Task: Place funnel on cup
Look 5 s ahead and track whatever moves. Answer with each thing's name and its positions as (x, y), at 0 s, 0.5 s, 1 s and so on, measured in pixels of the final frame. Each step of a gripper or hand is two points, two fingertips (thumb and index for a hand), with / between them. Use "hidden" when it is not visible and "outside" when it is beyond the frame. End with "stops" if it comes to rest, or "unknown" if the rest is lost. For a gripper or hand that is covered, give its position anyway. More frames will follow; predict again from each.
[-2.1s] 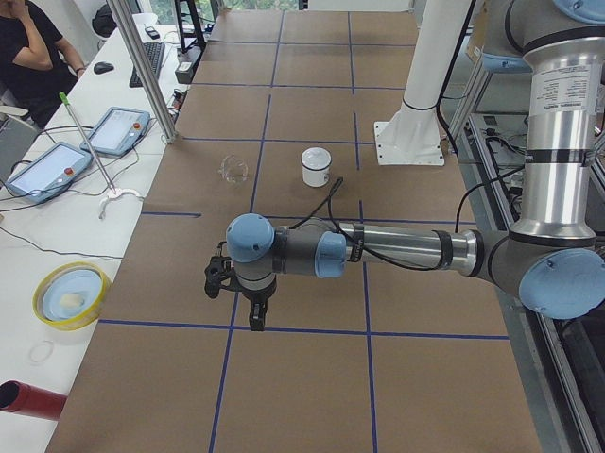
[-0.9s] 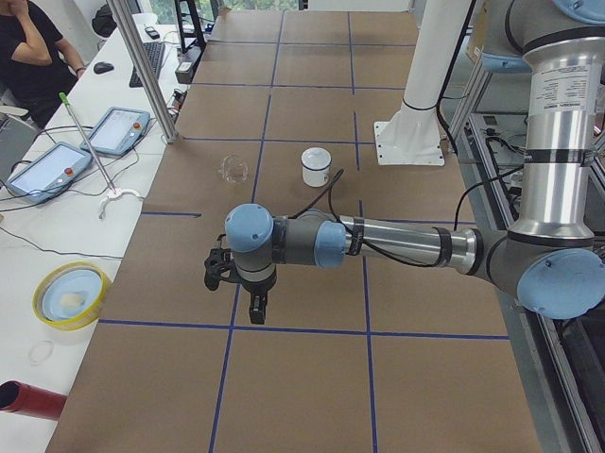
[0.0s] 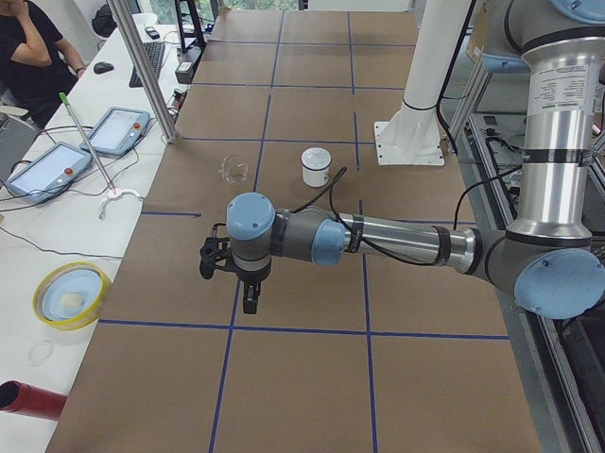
robot's left gripper: (253, 308)/(257, 274) (260, 246)/(261, 217) (284, 182)/(279, 159) (309, 158)/(301, 141) (316, 155)/(309, 142) (315, 158)/(308, 145) (315, 158)/(310, 148) (317, 158)/(312, 147) (318, 158)/(313, 149) (318, 156)/(315, 149) (317, 146)/(314, 140)

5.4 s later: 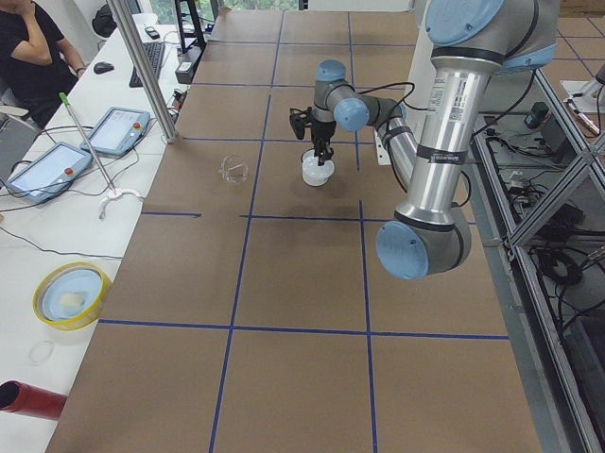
white round lid: (320, 167) (321, 185) (322, 203) stops
human hand on the left: (16, 7)/(18, 0) (17, 7)/(19, 0) (17, 8)/(20, 1) (17, 8)/(20, 1) (26, 15)/(29, 10) (55, 39)/(60, 37) (83, 62)/(89, 64) (83, 61)/(89, 63) (83, 61)/(90, 62) (82, 62)/(89, 63) (81, 63)/(87, 66)
robot's left gripper: (320, 165)/(317, 159) (323, 200)/(319, 193) (327, 202)/(323, 195) (329, 203)/(325, 196) (318, 188)/(309, 174) (282, 165)/(270, 152) (251, 163)/(239, 150) (240, 167)/(229, 153) (238, 165)/(227, 151) (236, 166)/(225, 153) (229, 169)/(220, 157)

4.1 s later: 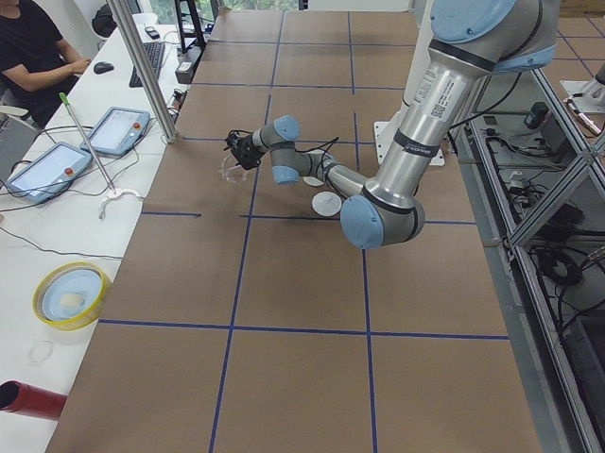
clear funnel: (233, 170) (233, 170) (233, 170) (232, 170) (230, 171) (232, 160) (239, 138) (270, 135) (299, 134) (309, 139) (314, 145)
robot's left gripper: (237, 165)/(227, 151) (235, 167)/(224, 154) (228, 169)/(219, 157) (225, 166)/(218, 157) (221, 162)/(221, 161) (214, 145)/(213, 144) (230, 128)/(229, 127) (259, 128)/(258, 127) (292, 129)/(291, 129) (302, 134)/(301, 133) (307, 142)/(306, 142)

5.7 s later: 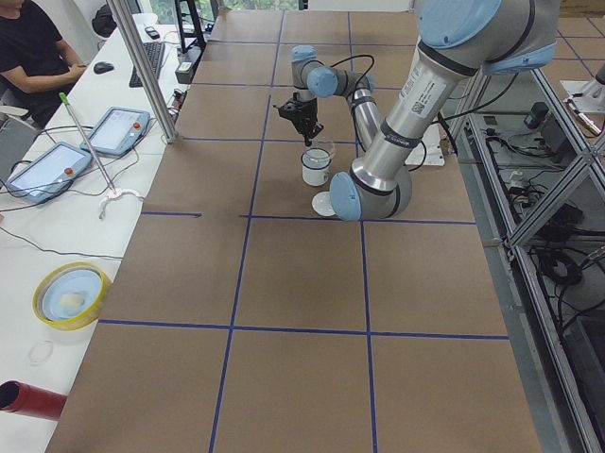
human hand on the left: (78, 64)/(85, 67) (78, 64)/(85, 67) (79, 64)/(86, 64) (81, 63)/(87, 62) (81, 61)/(87, 58) (78, 59)/(83, 53) (79, 59)/(85, 56) (80, 60)/(88, 59) stops
robot's left gripper: (309, 147)/(309, 147) (307, 149)/(306, 149) (305, 151)/(304, 151) (308, 152)/(301, 149) (310, 150)/(295, 140) (298, 142)/(286, 127) (275, 151)/(270, 133) (244, 201)/(249, 179) (243, 277)/(252, 246) (265, 298)/(268, 264) (257, 304)/(261, 269)

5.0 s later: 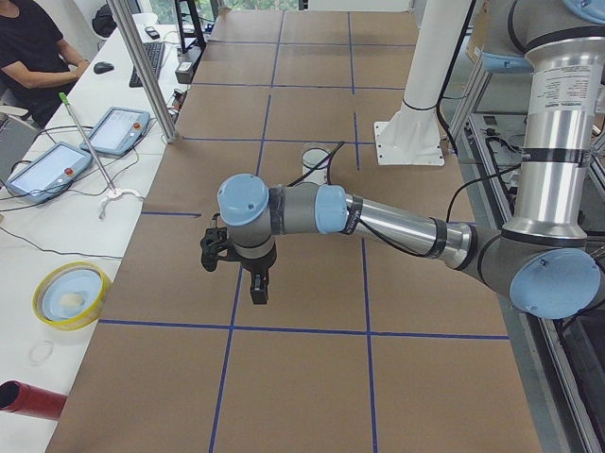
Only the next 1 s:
robot's left gripper: (257, 303)/(261, 268) (256, 313)/(260, 278) (255, 320)/(260, 284)

